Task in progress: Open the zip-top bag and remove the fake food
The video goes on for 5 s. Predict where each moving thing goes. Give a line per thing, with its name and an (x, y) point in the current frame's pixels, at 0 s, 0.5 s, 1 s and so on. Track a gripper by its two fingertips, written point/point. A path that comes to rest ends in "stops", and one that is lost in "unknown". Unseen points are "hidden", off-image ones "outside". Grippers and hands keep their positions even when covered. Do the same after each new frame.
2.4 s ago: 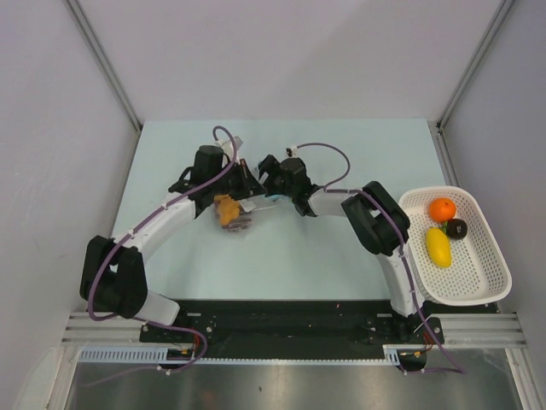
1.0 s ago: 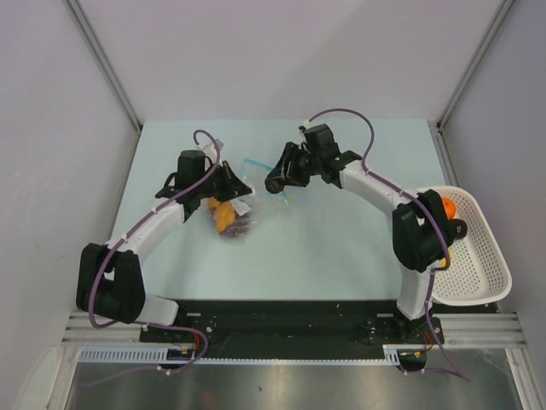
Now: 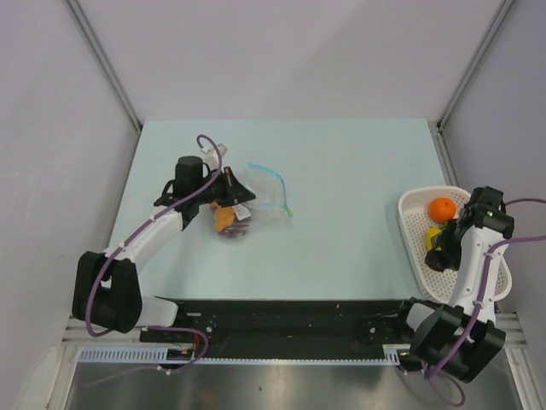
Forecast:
clear zip-top bag with blue seal: (252, 202) (255, 206) (256, 208) (255, 208) (254, 209) (253, 209) (253, 210) (253, 211) (253, 217) (257, 222) (274, 228)
small dark round fake fruit: (436, 261) (434, 269) (430, 271) (429, 269) hidden hidden (429, 269) (429, 269) (429, 269) hidden (429, 269)
lumpy orange-brown fake food: (224, 217) (226, 217) (226, 217) (226, 217) (226, 215) (227, 214) (228, 215) (228, 218) (231, 228) (265, 230) (343, 202)
bunch of dark red fake grapes: (233, 225) (235, 225) (235, 225) (235, 225) (235, 225) (236, 225) (238, 226) (237, 228) (237, 236) (240, 244) (264, 249)
red fake tomato: hidden hidden hidden hidden hidden hidden hidden hidden (224, 219) (237, 223) (266, 223)
robot's left gripper: (254, 196)/(254, 196) (262, 197)/(262, 197) (262, 197)/(262, 197) (260, 199)/(260, 199) (255, 196)/(255, 196) (256, 188)/(256, 188) (266, 192)/(266, 192) (266, 197)/(266, 197) (258, 198)/(258, 198) (255, 198)/(255, 198) (256, 205)/(256, 205)
robot's right gripper: (437, 252)/(447, 266) (437, 262)/(447, 276) (425, 248)/(445, 274) (337, 204)/(365, 213) (278, 190)/(295, 193) (251, 194)/(260, 197) (240, 198)/(247, 201) (237, 197)/(240, 199) (240, 205)/(241, 206) (258, 214)/(260, 215) (314, 194)/(316, 194)

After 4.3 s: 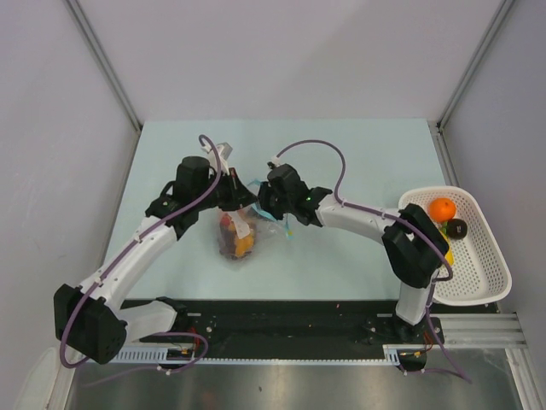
clear zip-top bag with blue seal: (252, 220) (269, 226) (281, 231) (261, 211) (243, 193) (246, 196) (247, 199) stops
lumpy orange-brown fake food: (241, 238) (319, 210) (390, 199) (415, 211) (422, 215) (419, 225) stops
bunch of dark red fake grapes: (233, 243) (257, 248) (273, 251) (250, 228) (226, 207) (226, 207) (226, 207) (227, 207) stops
red fake tomato: (229, 223) (257, 223) (276, 223) (252, 199) (231, 178) (240, 182) (243, 183) (245, 184) (246, 187) hidden (220, 199)
robot's left gripper: (256, 198)/(256, 198) (254, 204)/(254, 204) (257, 204)/(257, 204) (244, 182)/(244, 182) (230, 169)/(230, 169) (240, 176)/(240, 176) (245, 177)/(245, 177) (251, 179)/(251, 179) (254, 184)/(254, 184) (256, 188)/(256, 188) (259, 191)/(259, 191)
robot's right gripper: (249, 216)/(250, 216) (286, 206)/(287, 207) (416, 187)/(417, 188) (447, 208)/(449, 209) (435, 200)/(437, 202) (425, 198)/(445, 210) (318, 182)/(326, 186) (263, 191)/(267, 192) (248, 205)/(256, 206) (245, 205)/(259, 209) (236, 199)/(247, 203)

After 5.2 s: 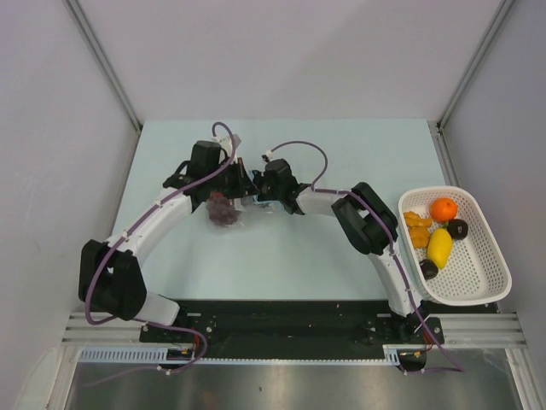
clear zip-top bag with blue seal: (244, 202) (244, 202) (241, 202) (242, 210) (244, 211) (242, 215) (245, 215) (255, 214) (261, 214) stops
bunch of dark red fake grapes: (223, 212) (219, 213) (218, 212) (220, 217) (224, 223) (221, 227) (224, 227) (247, 216) (263, 201) (280, 184) (366, 151)
red fake tomato: (220, 199) hidden hidden hidden (220, 208) hidden hidden hidden hidden (254, 209) (253, 210)
robot's left gripper: (259, 192)/(259, 192) (255, 194)/(255, 194) (239, 194)/(239, 194) (253, 195)/(253, 195) (267, 199)/(267, 199) (265, 208)/(265, 208) (255, 207)/(255, 207) (248, 204)/(248, 204) (246, 206)/(246, 206) (248, 209)/(248, 209) (249, 211)/(249, 211)
robot's right gripper: (235, 199)/(242, 202) (238, 202)/(239, 202) (240, 195)/(240, 195) (236, 200)/(243, 203) (233, 204)/(247, 210) (228, 215)/(239, 220) (238, 214)/(240, 215) (249, 207)/(251, 207) (259, 199)/(261, 199) (278, 175)/(280, 176) (367, 141)/(369, 142)

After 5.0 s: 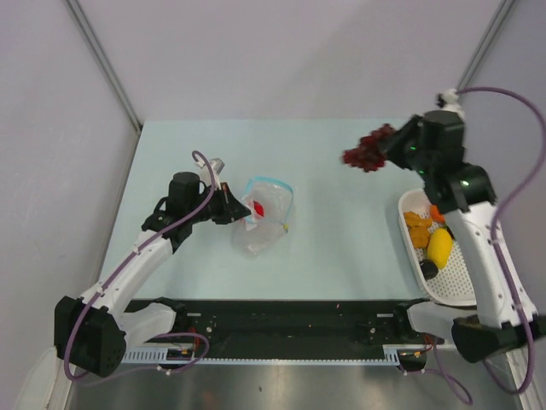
bunch of dark red fake grapes: (369, 149) (451, 232) (451, 242) (439, 261) (441, 262) (448, 263) stops
red fake tomato: (253, 210) (253, 210) (252, 211) (251, 211) (250, 212) (248, 213) (246, 214) (241, 218) (241, 218) (240, 224) (247, 227)
yellow fake mango: (439, 248) (439, 248) (439, 246) (437, 237) hidden hidden (437, 237) stops
robot's left gripper: (249, 211)/(249, 211) (249, 211)/(249, 211) (249, 208)/(249, 208) (249, 209)/(249, 209) (249, 204)/(249, 204) (248, 204)/(248, 204) (249, 205)/(249, 205) (249, 208)/(250, 208) (223, 198)/(229, 196) (226, 221)/(226, 221) (236, 220)/(236, 220)
robot's right gripper: (381, 142)/(383, 143) (470, 215)/(472, 217) (470, 235)/(482, 246) (418, 207)/(442, 221) (307, 194)/(320, 195) (257, 175)/(265, 174) (250, 199)/(255, 198) (245, 207)/(250, 207) (246, 209)/(257, 209) (239, 216)/(254, 216) (236, 222)/(252, 222)

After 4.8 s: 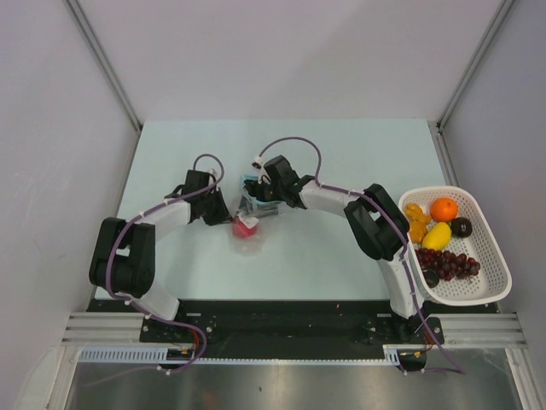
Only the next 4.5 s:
clear zip-top bag with blue seal: (256, 214) (257, 217) (261, 210) (267, 204) (259, 208) (256, 211) (253, 208) (243, 194) (219, 186) (210, 184)
red fake tomato: (245, 226) (250, 229) (258, 216) (267, 207) (265, 206) (265, 205) (273, 195) (307, 164) (404, 194) (420, 218)
robot's left gripper: (232, 220)/(232, 220) (235, 222)/(235, 221) (226, 210)/(238, 207) (231, 202)/(244, 198) (237, 177)/(250, 167) (243, 181)/(252, 174) (240, 182)/(240, 182) (227, 172)/(227, 172) (197, 160)/(197, 160) (186, 153)/(206, 146)
robot's right gripper: (237, 218)/(253, 218) (236, 224)/(252, 224) (246, 214)/(261, 214) (255, 202)/(272, 200) (251, 199)/(269, 194) (252, 200)/(270, 194) (261, 190)/(279, 187) (282, 154)/(300, 156) (411, 184)/(431, 195) (422, 215)/(442, 224)

